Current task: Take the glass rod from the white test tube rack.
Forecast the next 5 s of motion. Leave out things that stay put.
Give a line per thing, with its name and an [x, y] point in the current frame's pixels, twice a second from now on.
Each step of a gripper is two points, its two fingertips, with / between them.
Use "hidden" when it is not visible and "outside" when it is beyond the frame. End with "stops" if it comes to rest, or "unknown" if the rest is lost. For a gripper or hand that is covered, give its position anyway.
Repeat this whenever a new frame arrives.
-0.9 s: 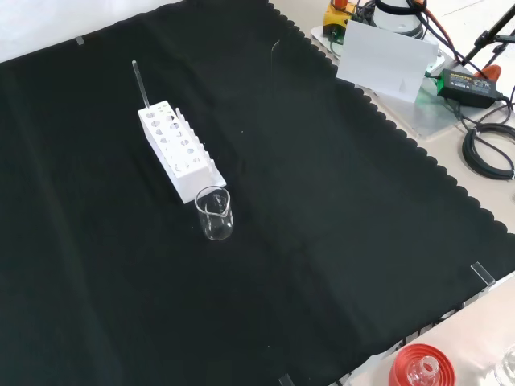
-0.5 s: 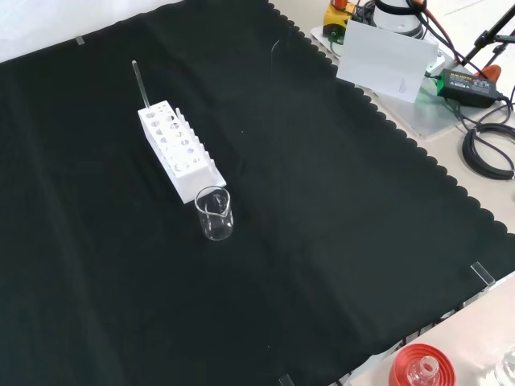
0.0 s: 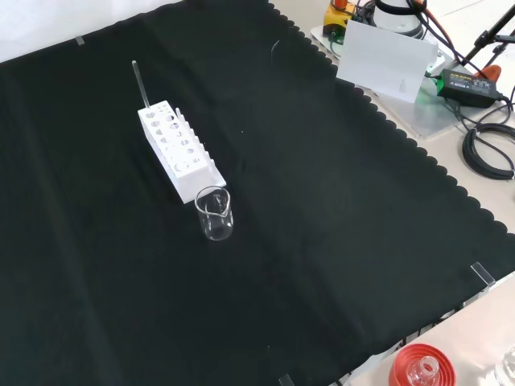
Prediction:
white two-finger gripper: outside outside outside outside outside outside outside outside [105, 25]/[149, 26] [101, 37]/[143, 36] [102, 51]/[143, 49]

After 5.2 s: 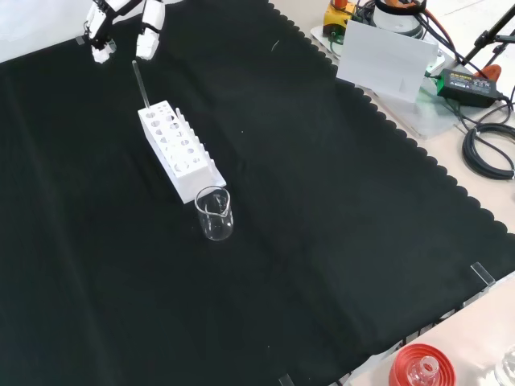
clear glass rod: [145, 99] [145, 99] [145, 99] [145, 99] [145, 99] [144, 99] [143, 99] [142, 96] [142, 76] [143, 63] [144, 50]
white two-finger gripper: [104, 60]/[144, 57] [112, 68]/[150, 66] [116, 75]/[151, 71] [119, 79]/[148, 74] [121, 84]/[145, 76] [127, 85]/[143, 80] [133, 86]/[142, 83] [135, 79]/[143, 78] [135, 53]/[144, 53] [139, 36]/[148, 37] [144, 19]/[152, 20]

